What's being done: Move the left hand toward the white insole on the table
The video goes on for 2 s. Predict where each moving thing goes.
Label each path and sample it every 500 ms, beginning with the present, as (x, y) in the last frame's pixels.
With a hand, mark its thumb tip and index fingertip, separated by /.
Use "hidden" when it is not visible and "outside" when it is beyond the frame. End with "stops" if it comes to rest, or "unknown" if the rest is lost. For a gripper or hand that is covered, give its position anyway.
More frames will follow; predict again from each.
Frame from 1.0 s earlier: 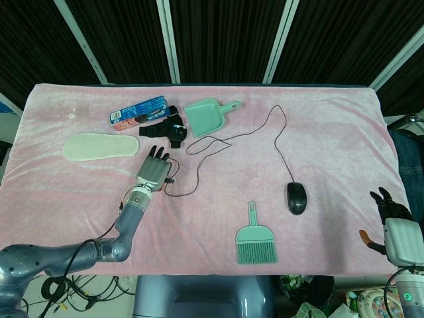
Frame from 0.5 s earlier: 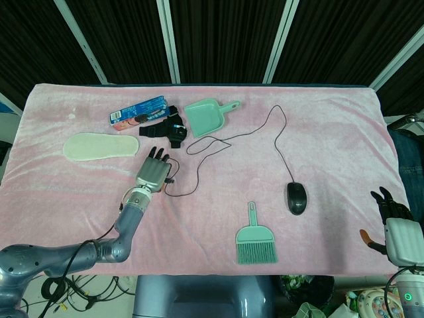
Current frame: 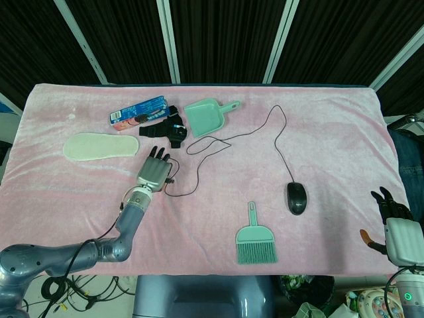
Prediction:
left robot hand: (160, 190)/(169, 181) (160, 191)/(170, 181) (160, 190)/(170, 182) (142, 185)/(152, 178) (153, 184)/(157, 177)

